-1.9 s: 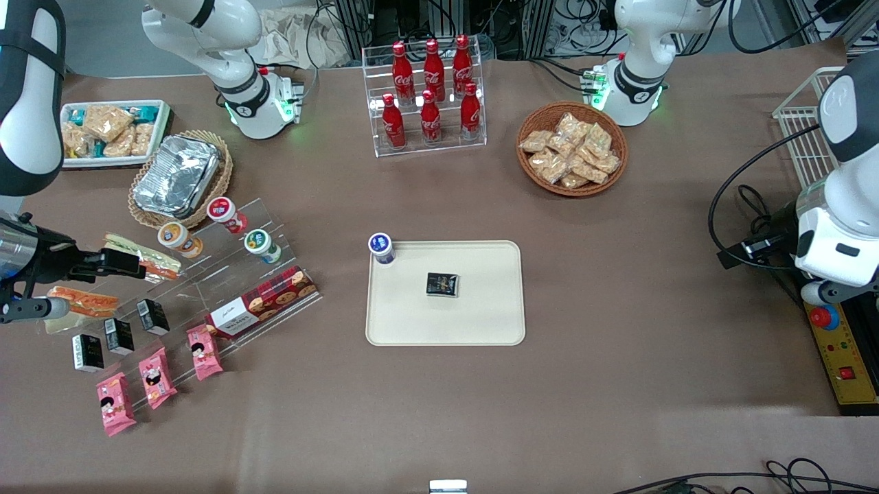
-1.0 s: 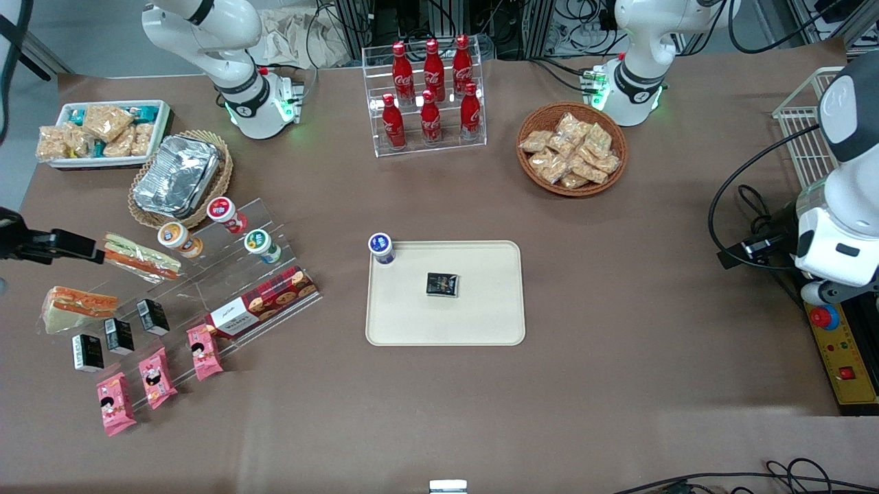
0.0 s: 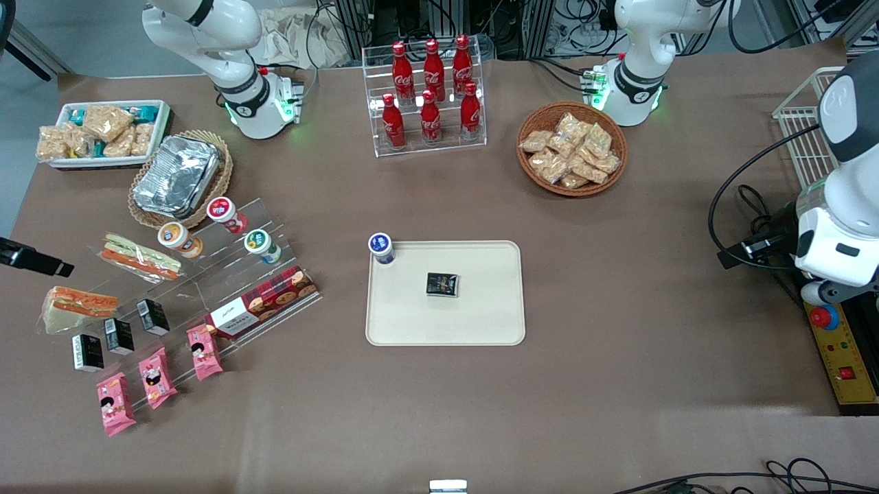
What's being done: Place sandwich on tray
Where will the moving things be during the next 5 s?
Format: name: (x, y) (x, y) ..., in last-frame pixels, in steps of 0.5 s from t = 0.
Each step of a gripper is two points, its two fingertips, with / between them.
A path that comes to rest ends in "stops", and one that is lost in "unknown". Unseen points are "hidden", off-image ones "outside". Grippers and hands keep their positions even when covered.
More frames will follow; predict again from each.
wrapped sandwich with orange filling: (78, 306) (78, 306) (78, 306) (78, 306) (78, 306) (73, 303) (69, 301) (60, 301) (78, 308) (174, 317) (308, 317)
gripper: (30, 256)/(70, 271) (21, 256)/(44, 290) (32, 274)/(33, 315) (54, 281)/(50, 322) (65, 285)/(62, 326) (73, 286)/(73, 319) (73, 294)/(74, 309) (54, 289)/(56, 302) (65, 297)/(70, 307) (176, 294)/(188, 299) (295, 302)/(309, 295)

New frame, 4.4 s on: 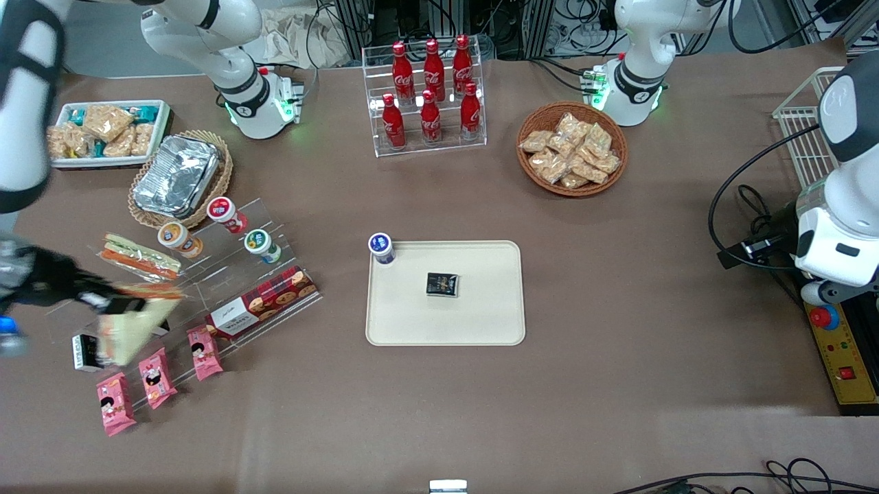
wrapped sandwich with orange filling: (136, 318) (290, 314) (370, 326) (422, 328) (443, 303) (420, 306) stops
gripper: (136, 298)/(146, 305) (280, 292)/(294, 287) (346, 318)/(356, 307) (396, 319)/(402, 307) (418, 296)/(422, 285) (411, 302)/(419, 284) (409, 310)/(418, 289) (378, 314)/(401, 282) (292, 332)/(328, 301) (182, 332)/(223, 305) (113, 291)/(154, 273)

